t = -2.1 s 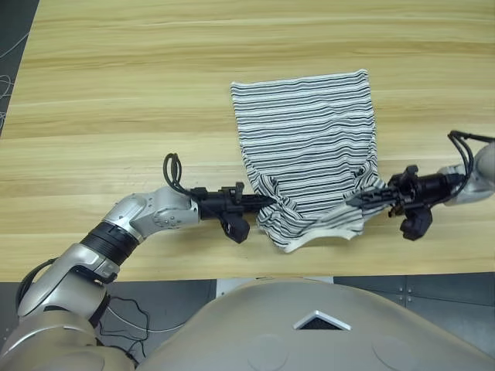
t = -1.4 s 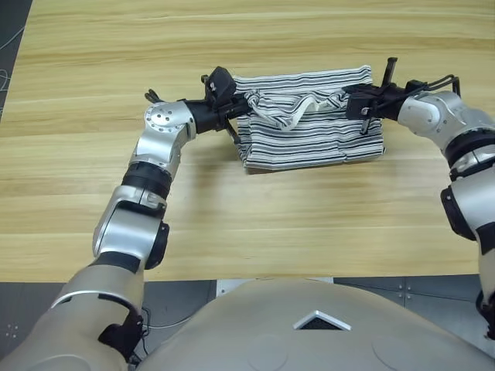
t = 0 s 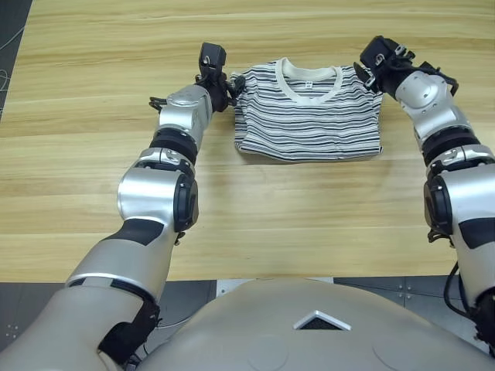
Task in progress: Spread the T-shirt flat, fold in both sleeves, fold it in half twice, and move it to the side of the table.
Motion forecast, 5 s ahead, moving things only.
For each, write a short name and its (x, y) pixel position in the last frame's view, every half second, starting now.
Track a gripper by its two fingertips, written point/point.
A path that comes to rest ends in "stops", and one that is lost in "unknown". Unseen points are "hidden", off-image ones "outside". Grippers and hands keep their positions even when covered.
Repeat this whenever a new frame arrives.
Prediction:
black-and-white striped T-shirt: (308, 113) (308, 113) (282, 121) (206, 120) (196, 116) (194, 115) (194, 115) (197, 126) (200, 140) (204, 153) (204, 154)
left gripper: (237, 74)/(244, 79) (298, 67)/(314, 85) (254, 122)/(265, 140) (175, 93)/(178, 113) (159, 25)/(179, 55) (146, 30)/(168, 58) (151, 17)/(175, 49) (166, 26)/(187, 59) (181, 43)/(199, 74) (196, 59)/(212, 89) (217, 90)/(229, 116)
right gripper: (366, 58)/(353, 63) (389, 31)/(368, 43) (373, 21)/(352, 38) (328, 53)/(312, 74) (265, 82)/(262, 106) (247, 47)/(234, 62) (250, 96)/(241, 103) (260, 127)/(256, 137) (271, 146)/(271, 162) (282, 165)/(286, 187) (263, 189)/(271, 206)

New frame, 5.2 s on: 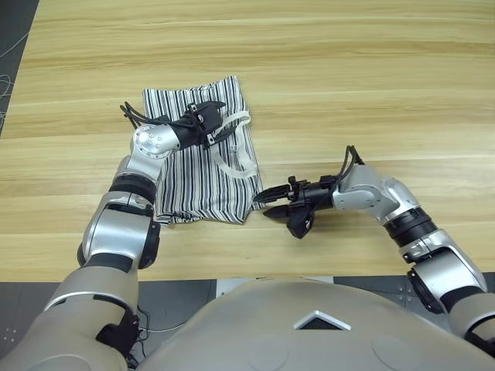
black-and-white striped T-shirt: (203, 152) (207, 152) (215, 149) (217, 148) (220, 153) (233, 173) (238, 171) (242, 166) (245, 159) (246, 155) (248, 148)
left gripper: (226, 104)/(236, 128) (235, 107)/(245, 129) (243, 108)/(252, 132) (246, 101)/(256, 126) (245, 60)/(260, 90) (213, 30)/(232, 59) (216, 89)/(230, 113) (219, 111)/(231, 133) (221, 109)/(233, 131) (215, 87)/(232, 108) (200, 71)/(220, 91)
right gripper: (253, 199)/(263, 213) (235, 178)/(249, 200) (209, 193)/(217, 199) (209, 195)/(214, 197) (218, 199)/(222, 201) (254, 218)/(257, 219) (256, 185)/(258, 188) (256, 160)/(257, 164) (255, 142)/(255, 146) (256, 121)/(252, 138) (259, 103)/(255, 122)

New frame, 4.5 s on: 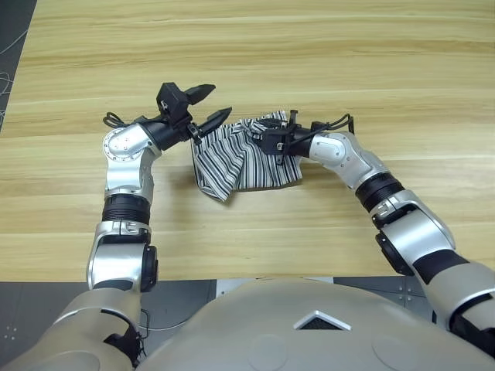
black-and-white striped T-shirt: (246, 155) (248, 148) (248, 147) stops
left gripper: (215, 87)/(232, 108) (200, 71)/(220, 91) (198, 93)/(217, 110) (191, 127)/(210, 136) (193, 141)/(209, 145) (196, 148)/(211, 148) (202, 157)/(215, 155) (200, 155)/(215, 154) (203, 155)/(218, 154) (208, 153)/(214, 153) (204, 131)/(207, 132)
right gripper: (256, 121)/(252, 138) (259, 103)/(255, 122) (267, 101)/(263, 121) (262, 80)/(256, 100) (259, 80)/(254, 101) (259, 87)/(254, 108) (259, 90)/(254, 111) (260, 90)/(254, 111) (261, 93)/(256, 112) (261, 94)/(256, 113) (261, 100)/(256, 119)

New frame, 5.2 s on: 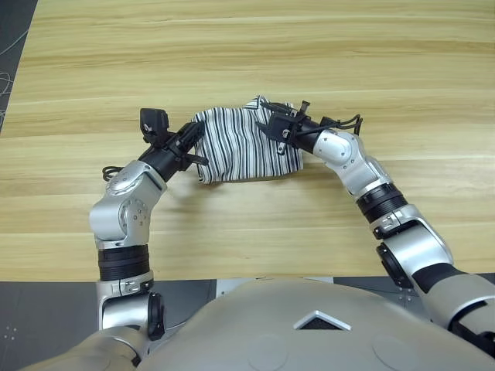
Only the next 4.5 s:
black-and-white striped T-shirt: (247, 142) (246, 141) (244, 139) (244, 141) (244, 141) (359, 133) (473, 125) stops
left gripper: (201, 121)/(204, 122) (201, 115)/(204, 117) (201, 109)/(204, 111) (199, 115)/(203, 119) (186, 109)/(193, 114) (174, 94)/(180, 97) (161, 78)/(167, 81) (183, 90)/(193, 95) (192, 131)/(203, 133) (209, 162)/(217, 162)
right gripper: (261, 104)/(256, 122) (263, 116)/(258, 133) (266, 128)/(260, 144) (268, 129)/(262, 145) (268, 130)/(262, 145) outside outside (432, 52)/(414, 56) (360, 134)/(342, 138) (363, 144)/(349, 147)

